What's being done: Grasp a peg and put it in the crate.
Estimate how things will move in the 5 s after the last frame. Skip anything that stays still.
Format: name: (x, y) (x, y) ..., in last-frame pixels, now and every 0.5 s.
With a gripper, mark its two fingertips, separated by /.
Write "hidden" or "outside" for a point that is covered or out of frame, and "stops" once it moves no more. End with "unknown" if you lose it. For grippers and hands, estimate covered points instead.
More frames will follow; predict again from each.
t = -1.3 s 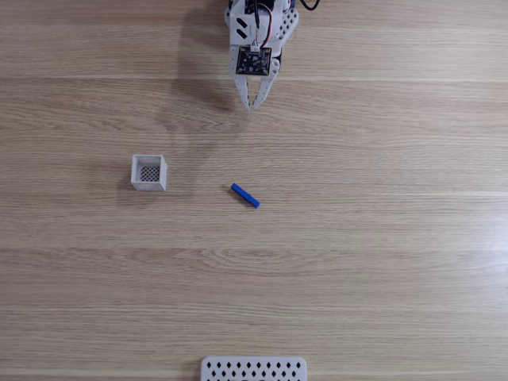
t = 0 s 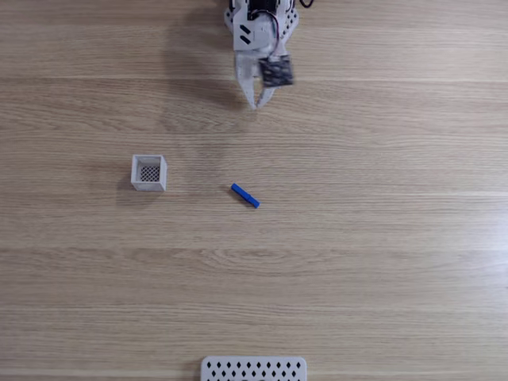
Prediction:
blue peg: (245, 195) (245, 195) (245, 195) (245, 195) (245, 195) (233, 205) (202, 229) (149, 189) (123, 165) (135, 166) (141, 170)
gripper: (255, 107)/(255, 107) (236, 166)/(236, 166) (225, 191)/(238, 175) (239, 193)/(251, 176) (240, 209)/(251, 193) (237, 207)/(238, 205) (198, 228)/(202, 228) (111, 174)/(114, 176) (129, 163)/(132, 165) (138, 169)/(140, 171) (139, 171)/(143, 174)

